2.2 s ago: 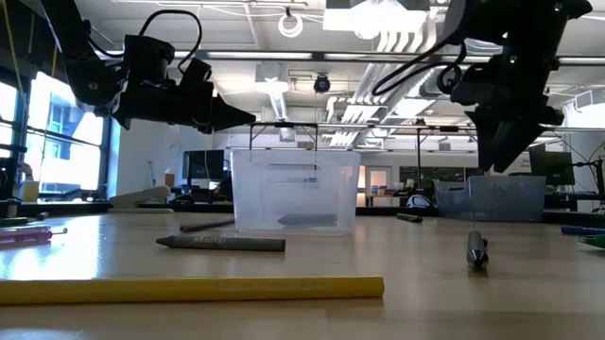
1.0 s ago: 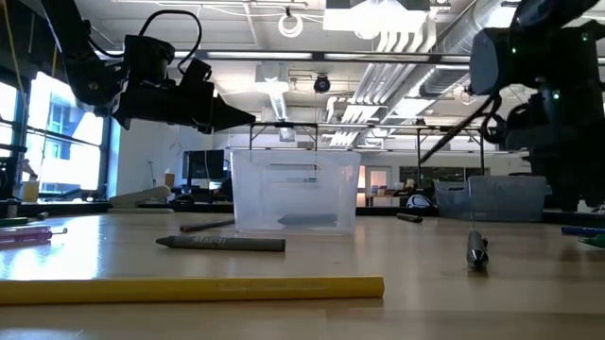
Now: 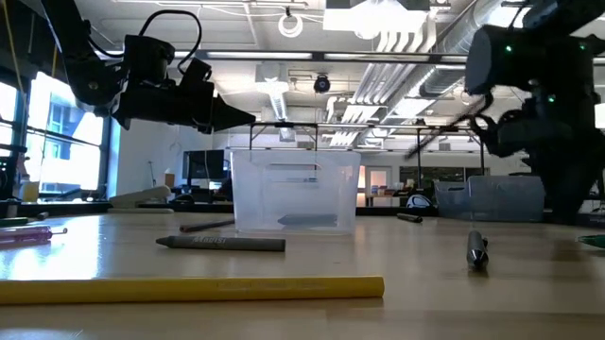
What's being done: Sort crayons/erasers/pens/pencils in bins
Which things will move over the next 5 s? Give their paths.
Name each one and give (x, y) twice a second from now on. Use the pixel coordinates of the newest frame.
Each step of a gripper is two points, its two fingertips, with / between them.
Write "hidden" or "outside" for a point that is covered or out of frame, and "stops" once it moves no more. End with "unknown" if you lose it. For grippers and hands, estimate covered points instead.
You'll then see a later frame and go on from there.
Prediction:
blue crayon: (569, 220) (475, 141) (475, 149) (467, 169) (467, 180) (461, 189) hidden hidden hidden hidden hidden
robot's left gripper: (253, 116)/(253, 116) (253, 116)/(253, 116) (253, 116)/(253, 116) (253, 116)/(253, 116) (253, 116)/(253, 116) (253, 118)/(253, 118) (253, 118)/(253, 118) (254, 121)/(254, 121) (252, 113)/(252, 113) (244, 95)/(244, 95) (243, 92)/(243, 92)
robot's right gripper: (566, 222)/(568, 222) (468, 140)/(469, 141) (465, 144)/(466, 144) (463, 172)/(464, 171) (468, 178)/(469, 178) (467, 195)/(468, 194) (459, 205)/(464, 203) (435, 164)/(435, 164) (411, 142)/(411, 142) (460, 155)/(460, 155) (501, 135)/(500, 135)

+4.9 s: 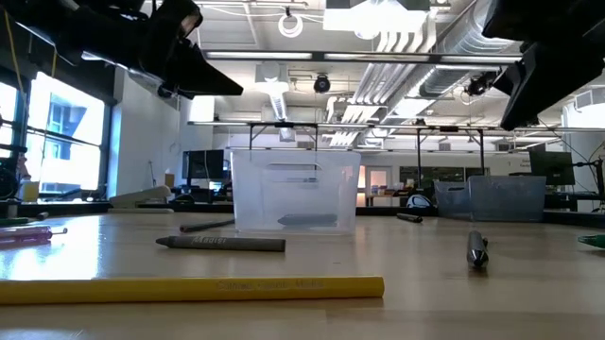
green pen: (596, 242) (596, 242) (596, 242) (596, 242) (492, 171) (361, 102) (308, 168) (301, 203) (301, 210) stops
robot's left gripper: (243, 92)/(243, 92) (243, 92)/(243, 92) (242, 92)/(242, 92) (242, 92)/(242, 92) (242, 96)/(242, 96) (234, 116)/(234, 116) (232, 121)/(232, 121) (231, 125)/(231, 125) (232, 125)/(232, 125) (229, 128)/(229, 128) (190, 148)/(190, 148)
robot's right gripper: (505, 129)/(505, 129) (494, 149)/(467, 151) outside outside (563, 190)/(562, 191) (337, 97)/(337, 97) (289, 164)/(290, 164) (289, 184)/(296, 189) (310, 112)/(313, 118) (350, 101)/(350, 101) (369, 101)/(369, 101)

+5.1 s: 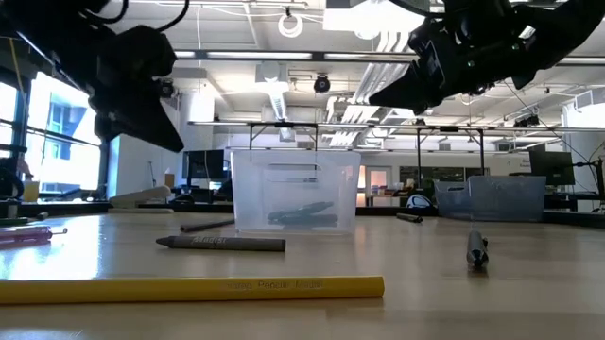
green pen: (302, 211) (302, 211) (302, 211) (302, 211) (308, 211) (319, 212) (326, 212) stops
dark pencil: (212, 225) (212, 225) (212, 225) (201, 224) (188, 220) (176, 213) (175, 191) (200, 204) (230, 215) (244, 214) (248, 214)
clear plastic bin: (295, 193) (295, 193) (295, 193) (295, 193) (300, 193) (307, 193) stops
robot's left gripper: (187, 151)/(187, 151) (189, 197)/(196, 193) (199, 213)/(212, 209) (200, 215)/(210, 219) (174, 227)/(178, 232) (147, 222)/(147, 222) (145, 191)/(145, 191) (176, 176)/(176, 176) (205, 185)/(205, 185) (225, 171)/(225, 171) (236, 199)/(233, 201)

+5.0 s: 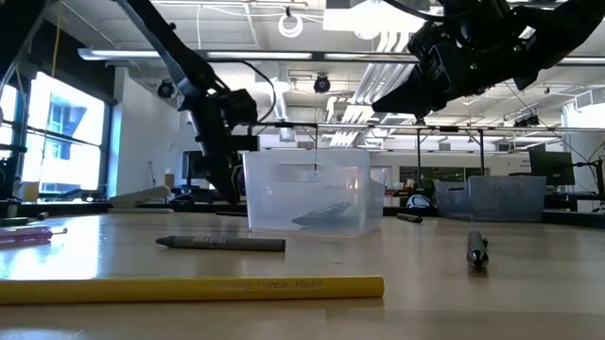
dark pencil: (248, 214) (241, 215) (234, 215) (232, 215) (240, 202) (251, 183) hidden hidden hidden hidden hidden
robot's left gripper: (236, 199)/(233, 201) (223, 212)/(221, 212) (215, 214)/(214, 214) (216, 215)/(215, 215) (221, 200)/(221, 200) (259, 150)/(259, 150) (301, 161)/(301, 161) (293, 186)/(293, 186) (296, 166)/(297, 166) (291, 130)/(291, 130) (237, 164)/(237, 164)
robot's right gripper: (373, 108)/(373, 108) (373, 110)/(373, 110) (373, 110)/(373, 110) (373, 111)/(373, 111) (373, 111)/(373, 111) (374, 111)/(374, 111) (373, 110)/(373, 110) (374, 108)/(374, 108) (374, 109)/(374, 109) (379, 120)/(379, 120) (399, 180)/(399, 180)

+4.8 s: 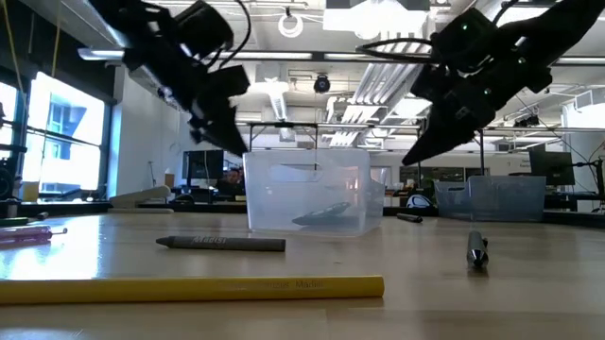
green pen: (326, 212) (321, 212) (313, 211) (305, 211) stops
clear plastic bin: (312, 193) (307, 193) (302, 193) (296, 193) stops
gray crayon: (41, 216) (41, 216) (41, 216) (41, 216) (41, 216) (46, 216) (58, 216) (72, 216) (95, 217) (117, 218) (123, 218)
robot's left gripper: (249, 155)/(249, 155) (220, 154)/(220, 154) (181, 149)/(181, 149) (85, 178)/(85, 178) (50, 198)/(50, 198) (42, 206)/(42, 206) (46, 211)/(46, 211) (98, 206)/(98, 206) (119, 210)/(120, 213) (133, 201)/(138, 202) (119, 217)/(128, 220)
robot's right gripper: (404, 163)/(404, 163) (378, 188)/(378, 188) (357, 172)/(357, 172) (358, 172)/(358, 172) (359, 174)/(359, 174) stops

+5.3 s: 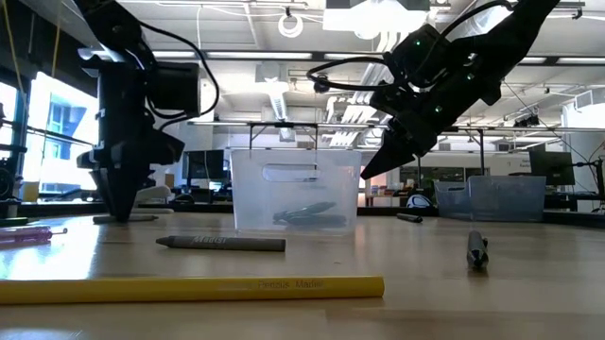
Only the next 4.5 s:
gray crayon: (125, 218) (165, 175) (205, 132) (248, 91) (293, 60) (298, 55) (301, 46) (301, 46) (320, 56) (348, 72)
robot's left gripper: (118, 223)/(122, 223) (130, 212)/(130, 212) (169, 167)/(169, 167) (251, 87)/(251, 86) (294, 64)/(294, 63) (299, 55)/(299, 54) (302, 42)/(302, 41) (301, 47)/(301, 45) (291, 68)/(292, 56) (275, 88)/(276, 81)
robot's right gripper: (362, 177)/(362, 177) (362, 172)/(362, 172) (355, 151)/(355, 151) (342, 85)/(342, 85) (330, 39)/(326, 52) (318, 16)/(315, 36) (298, 19)/(296, 39) (296, 28)/(296, 33) (301, 26)/(301, 27) (390, 106)/(390, 106)

